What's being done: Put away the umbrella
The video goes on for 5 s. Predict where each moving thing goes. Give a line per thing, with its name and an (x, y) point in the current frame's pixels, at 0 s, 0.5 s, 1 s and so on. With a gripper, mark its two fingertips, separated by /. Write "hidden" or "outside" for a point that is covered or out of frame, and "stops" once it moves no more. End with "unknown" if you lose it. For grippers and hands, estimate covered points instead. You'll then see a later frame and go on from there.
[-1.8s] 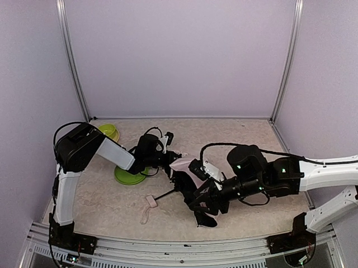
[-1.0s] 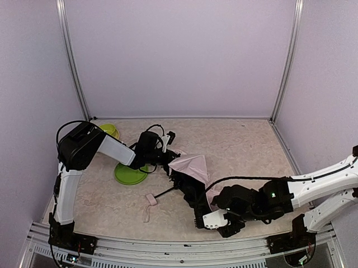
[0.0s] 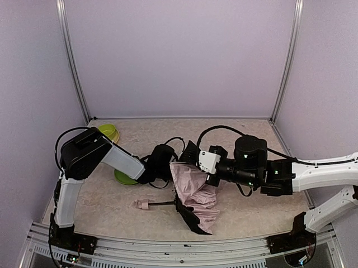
pink and black folding umbrella: (191, 195) (194, 199) (191, 201) (190, 198) (189, 193) (185, 193) (184, 191) (184, 186) (192, 187) (189, 188) (185, 193)
robot's left gripper: (195, 176)/(196, 177) (196, 180)/(196, 180) (176, 170)/(186, 175) (169, 142)/(180, 154) (163, 172)/(176, 194) (169, 180)/(176, 187) (175, 178)/(175, 178) (180, 174)/(181, 174) (196, 157)/(196, 157) (186, 162)/(186, 163) (185, 166)/(185, 166)
robot's right gripper: (188, 159)/(188, 159) (201, 167)/(201, 167) (195, 185)/(195, 185) (195, 182)/(197, 180) (184, 167)/(186, 166) (175, 171)/(176, 170) (209, 173)/(216, 167) (198, 196)/(202, 194) (196, 219)/(199, 216) (225, 182)/(232, 177) (195, 180)/(199, 177)

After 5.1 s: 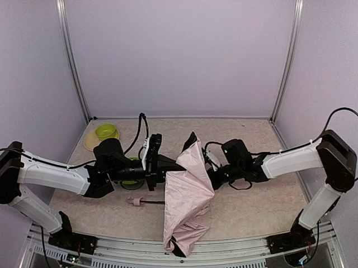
pink and black folding umbrella: (185, 194) (183, 196) (182, 197) (181, 195) (181, 189) (189, 181) (190, 181) (185, 179) (183, 189) (181, 195) (181, 197)
robot's left gripper: (185, 166)/(185, 166) (181, 161)/(181, 161) (180, 172)/(181, 172) (181, 170)/(181, 170) (154, 111)/(172, 116) (141, 151)/(154, 161) (159, 183)/(169, 192) (169, 167)/(169, 167) (175, 160)/(175, 161) (170, 158)/(170, 159) (169, 157)/(169, 157)
robot's right gripper: (194, 184)/(198, 181) (200, 202)/(203, 200) (207, 184)/(213, 180) (187, 202)/(188, 200) (194, 186)/(194, 186) (202, 177)/(202, 177) (202, 175)/(202, 175) (192, 183)/(192, 183) (191, 193)/(194, 189) (209, 175)/(213, 167) (182, 193)/(185, 186)

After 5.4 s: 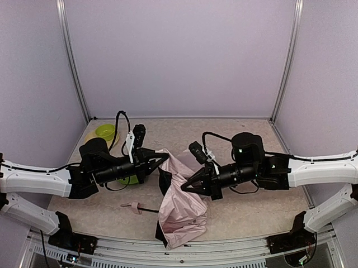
pink and black folding umbrella: (180, 197) (186, 196) (184, 195) (182, 195) (180, 194) (180, 193) (180, 193) (180, 193) (180, 187) stops
robot's left gripper: (167, 154)/(167, 154) (163, 156)/(163, 156) (192, 169)/(192, 169) (161, 143)/(173, 150) (156, 150)/(165, 165) (167, 191)/(169, 194) (174, 171)/(174, 171) (172, 154)/(172, 154) (167, 147)/(167, 147) (170, 146)/(177, 153) (160, 141)/(172, 149)
robot's right gripper: (182, 188)/(182, 188) (202, 189)/(202, 189) (168, 186)/(168, 186) (181, 185)/(181, 185) (186, 166)/(186, 165) (186, 158)/(186, 158) (182, 179)/(182, 179) (187, 181)/(192, 178) (207, 181)/(210, 176) (174, 189)/(175, 188) (170, 187)/(172, 184)

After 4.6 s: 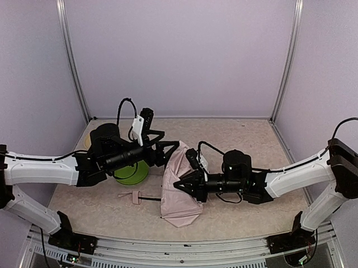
pink and black folding umbrella: (179, 187) (179, 188) (179, 189) (179, 189) (179, 190) (179, 189) (180, 188) (183, 187) (184, 184) (186, 180) (186, 190)
robot's left gripper: (164, 133)/(178, 143) (162, 159)/(171, 165) (170, 172)/(170, 172) (168, 177)/(168, 177) (168, 182)/(168, 183) (171, 178)/(171, 179) (181, 152)/(181, 153) (181, 174)/(181, 174) (181, 174)/(181, 174) (182, 174)/(182, 175) (153, 144)/(167, 150)
robot's right gripper: (174, 185)/(175, 184) (170, 188)/(172, 184) (184, 184)/(190, 177) (178, 181)/(187, 175) (188, 175)/(188, 175) (198, 187)/(198, 187) (198, 193)/(198, 193) (202, 189)/(207, 185) (182, 216)/(185, 191) (184, 207)/(186, 194) (182, 211)/(185, 205)

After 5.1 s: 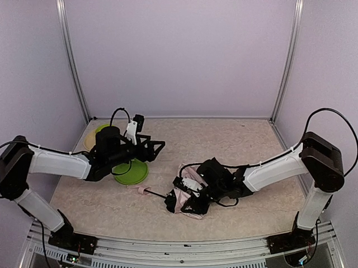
pink and black folding umbrella: (186, 192) (187, 195) (186, 199) (185, 203) (184, 201) (184, 195) (184, 195) (182, 195) (178, 195) (178, 200) (181, 207)
robot's left gripper: (151, 138)/(164, 144) (172, 186)/(177, 214) (179, 212)/(174, 238) (178, 210)/(177, 227) (179, 217)/(179, 225) (186, 211)/(186, 216) (185, 213)/(186, 218) (184, 217)/(184, 220) (165, 191)/(171, 197) (147, 162)/(154, 173) (176, 206)/(178, 230)
robot's right gripper: (183, 211)/(185, 206) (183, 212)/(185, 209) (183, 223)/(184, 221) (185, 226)/(185, 223) (198, 198)/(202, 193) (199, 215)/(201, 200) (200, 219)/(199, 192) (199, 213)/(198, 205) (184, 218)/(186, 210) (182, 219)/(185, 214) (185, 228)/(186, 225)

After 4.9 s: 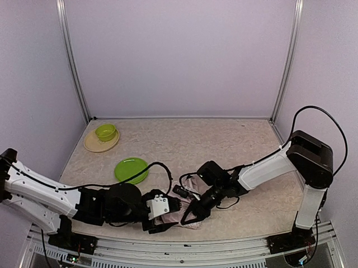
pink and black folding umbrella: (181, 205) (179, 210) (179, 209) (181, 204) (180, 202) (176, 201) (171, 201) (168, 200) (175, 210) (179, 220) (180, 224)
robot's left gripper: (173, 198)/(177, 222) (179, 213)/(179, 231) (182, 217)/(182, 226) (183, 208)/(185, 215) (184, 209)/(185, 214) (184, 210)/(185, 216) (173, 203)/(176, 213) (144, 146)/(154, 161) (177, 187)/(181, 216) (181, 222)/(174, 246) (183, 222)/(181, 233)
robot's right gripper: (183, 224)/(185, 222) (187, 231)/(188, 229) (199, 207)/(203, 203) (201, 192)/(203, 178) (197, 216)/(196, 198) (196, 216)/(194, 198) (184, 214)/(185, 208) (179, 216)/(180, 210) (184, 228)/(185, 225) (191, 235)/(191, 232) (193, 231)/(194, 227)

